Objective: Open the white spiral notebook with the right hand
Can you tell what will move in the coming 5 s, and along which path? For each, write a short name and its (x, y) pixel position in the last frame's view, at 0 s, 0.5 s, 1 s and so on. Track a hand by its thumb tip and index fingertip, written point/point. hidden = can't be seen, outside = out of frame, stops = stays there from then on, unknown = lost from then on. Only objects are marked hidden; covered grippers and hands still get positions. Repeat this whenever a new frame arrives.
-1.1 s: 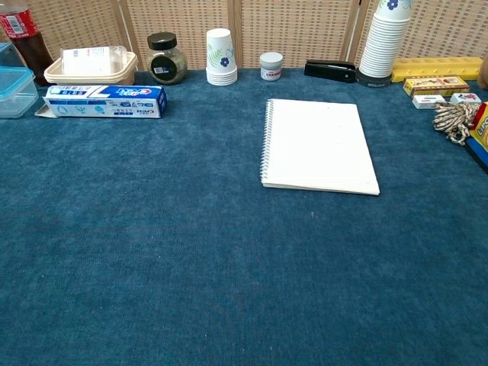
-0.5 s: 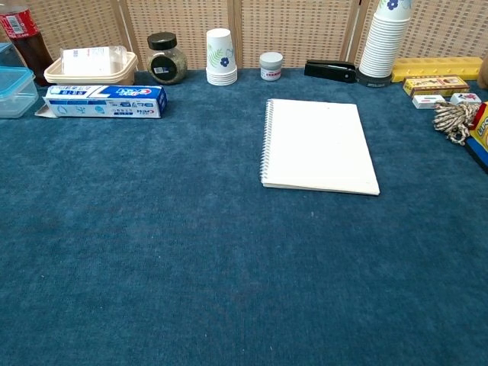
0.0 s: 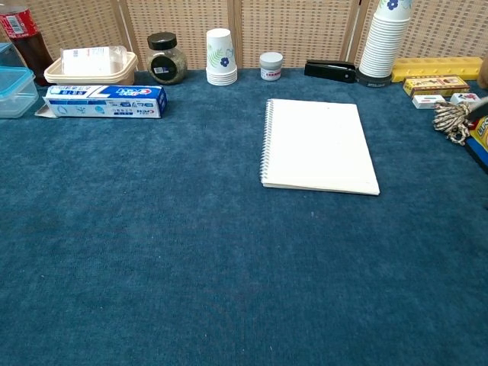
white spiral notebook: (316, 147) (316, 147) (316, 147) (317, 147) (318, 146) (320, 143) (318, 135) (315, 129) (300, 127) (271, 132) (270, 140)
silver five-fingered robot hand: (486, 204)/(467, 117) (391, 197)/(372, 120) (359, 202)/(337, 135) (360, 198)/(341, 135) (367, 189)/(347, 125) (372, 176)/(356, 109) (363, 156)/(356, 83) (334, 139)/(325, 56) (285, 120)/(270, 26) (246, 118)/(227, 11) (293, 130)/(274, 27)

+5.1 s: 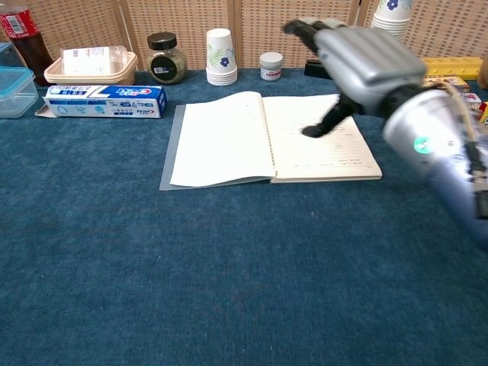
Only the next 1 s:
silver five-fingered robot hand: (302, 132)/(284, 30) (421, 170)/(406, 68) outside

